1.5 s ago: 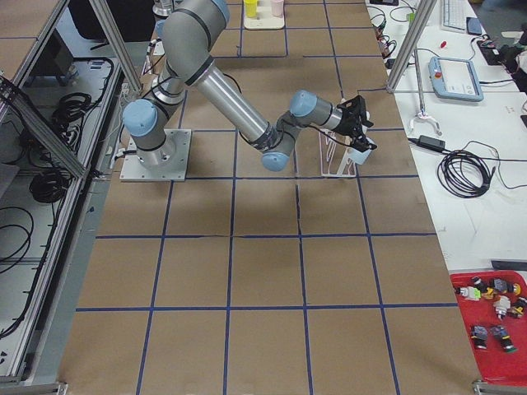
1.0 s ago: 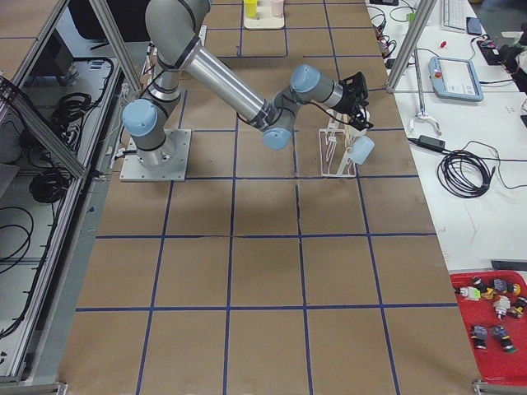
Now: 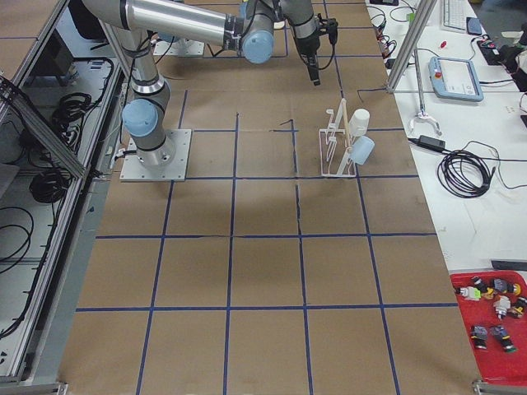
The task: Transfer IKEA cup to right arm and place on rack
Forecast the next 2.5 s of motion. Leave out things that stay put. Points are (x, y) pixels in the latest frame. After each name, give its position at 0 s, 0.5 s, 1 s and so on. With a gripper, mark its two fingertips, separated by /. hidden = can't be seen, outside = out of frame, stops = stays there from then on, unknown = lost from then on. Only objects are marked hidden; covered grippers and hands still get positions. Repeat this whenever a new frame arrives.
robot's right gripper: (308, 64)/(309, 81) (276, 52)/(275, 68) stops

